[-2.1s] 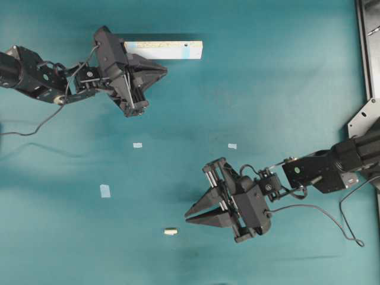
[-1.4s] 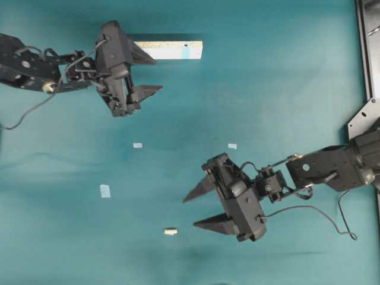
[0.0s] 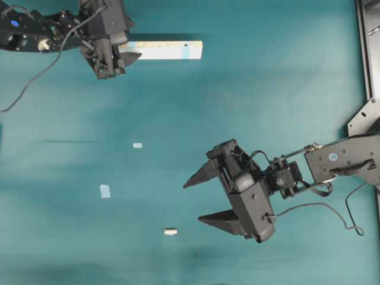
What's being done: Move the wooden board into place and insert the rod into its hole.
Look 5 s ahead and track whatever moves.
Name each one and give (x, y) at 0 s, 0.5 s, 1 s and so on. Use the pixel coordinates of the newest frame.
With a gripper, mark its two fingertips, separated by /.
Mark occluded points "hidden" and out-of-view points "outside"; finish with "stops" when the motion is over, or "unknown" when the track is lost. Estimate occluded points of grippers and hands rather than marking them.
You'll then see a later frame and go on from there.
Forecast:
white wooden board with holes: (150, 50) (150, 50) (150, 51) (151, 53) (158, 51) (189, 78) (222, 124) (243, 136) (252, 140) (251, 142) (250, 144)
robot's left gripper: (133, 22)/(142, 60) (135, 32)/(143, 68) (139, 39)/(146, 70) (142, 51)/(145, 62) (147, 44)/(150, 56) (177, 79)/(179, 91) (213, 127)/(214, 138) (235, 137)/(236, 149) (242, 137)/(243, 149) (242, 138)/(243, 149) (243, 137)/(244, 152)
robot's right gripper: (204, 228)/(186, 184) (201, 229)/(184, 185) (201, 229)/(184, 185) (201, 229)/(184, 184) (206, 225)/(189, 178) (212, 223)/(194, 173) stops

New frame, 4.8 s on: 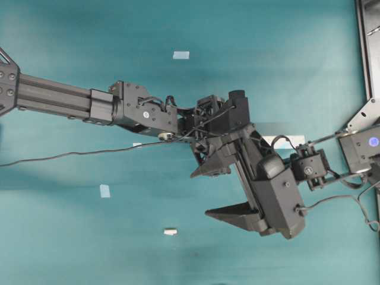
robot's left gripper: (243, 137)/(244, 151) (236, 138)/(237, 154) (212, 137)/(213, 153) (210, 144)/(211, 160) (210, 145)/(210, 161) (207, 139)/(207, 154) (202, 136)/(202, 151) stops
robot's right gripper: (213, 223)/(195, 173) (215, 222)/(197, 173) (215, 222)/(197, 173) (217, 220)/(200, 173) (205, 229)/(195, 182) (182, 243)/(176, 198) (168, 248)/(169, 211) (165, 249)/(166, 217) (164, 248)/(165, 220) (164, 246)/(165, 224) (164, 244)/(165, 227)

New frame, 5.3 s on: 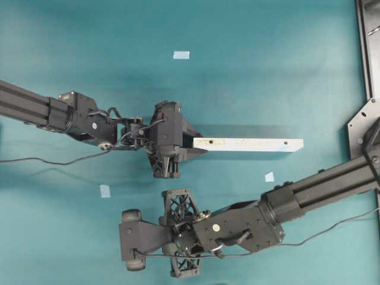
short wooden rod: hidden hidden hidden (189, 174) (203, 155) (213, 140) (213, 139) (210, 139) (207, 140) (208, 140) (213, 140)
robot's right gripper: (165, 239)/(165, 235) (155, 235)/(155, 231) (157, 224)/(157, 220) (174, 189)/(173, 184) (208, 157)/(207, 152) (220, 139)/(219, 135) (211, 136)/(210, 133) (210, 140)/(209, 136) (210, 141)/(210, 137) (211, 141)/(210, 138) (220, 142)/(220, 138)

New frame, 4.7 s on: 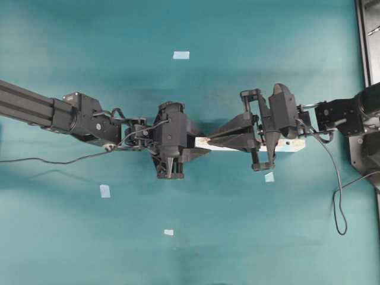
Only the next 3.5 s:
short wooden rod: (208, 140) (215, 140) (211, 140) (216, 139) stops
robot's left gripper: (207, 137)/(207, 152) (207, 137)/(207, 152) (207, 137)/(207, 152) (207, 137)/(207, 152) (207, 137)/(207, 152) (208, 132)/(208, 157) (200, 124)/(200, 160) (187, 121)/(187, 159)
robot's right gripper: (213, 141)/(212, 138) (220, 141)/(219, 137) (216, 141)/(216, 137) (222, 144)/(221, 125) (222, 143)/(222, 113) (224, 140)/(224, 109) (231, 143)/(231, 112) (250, 144)/(250, 113)

